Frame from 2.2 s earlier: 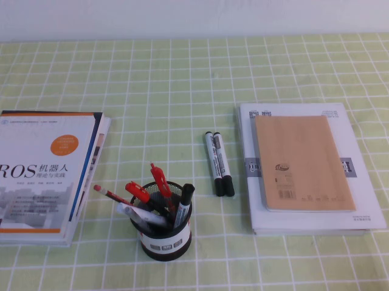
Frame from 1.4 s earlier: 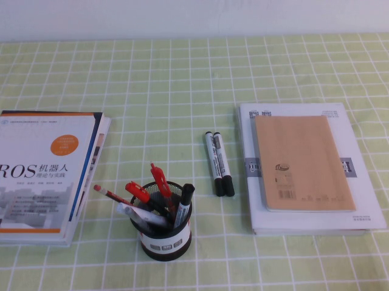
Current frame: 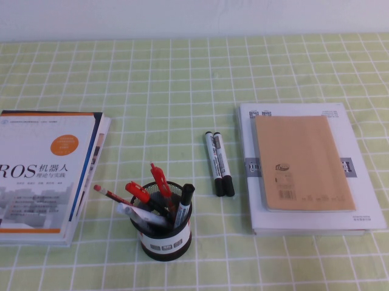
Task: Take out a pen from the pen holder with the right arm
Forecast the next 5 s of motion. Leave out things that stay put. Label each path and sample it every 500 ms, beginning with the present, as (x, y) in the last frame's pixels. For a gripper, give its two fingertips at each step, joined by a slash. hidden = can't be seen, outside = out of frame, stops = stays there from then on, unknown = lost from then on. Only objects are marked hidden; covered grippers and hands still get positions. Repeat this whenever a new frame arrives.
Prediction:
white marker with black cap: (182, 213) (182, 213) (182, 213) (182, 213) (182, 213) (182, 213) (182, 213) (182, 213) (182, 212) (180, 210) (195, 186)
black robot gripper: outside outside (273, 197)/(275, 192) (209, 200)/(219, 193) (209, 210)/(236, 187) (192, 218)/(223, 194) (180, 203)/(212, 181) (169, 189)/(201, 171) (170, 180)/(195, 167) (170, 180)/(186, 171) (186, 153)/(199, 146)

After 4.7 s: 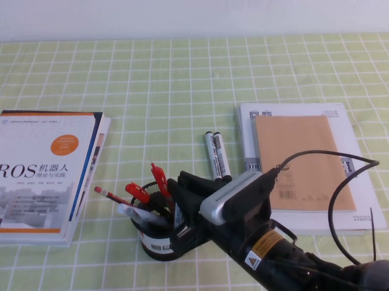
white marker with black cap: (179, 210) (206, 170) (214, 156) (208, 159) (203, 161) (205, 163) (206, 168) (190, 175) stops
black robot gripper: (169, 181)/(181, 173) (197, 135)/(212, 127) (203, 120)/(218, 114) (195, 126)/(208, 122) (186, 132)/(198, 129) (188, 135)/(200, 133) (191, 137)/(206, 136) (199, 142)/(216, 139) (241, 166)/(249, 160) (287, 198)/(290, 191) (336, 208)/(339, 202)

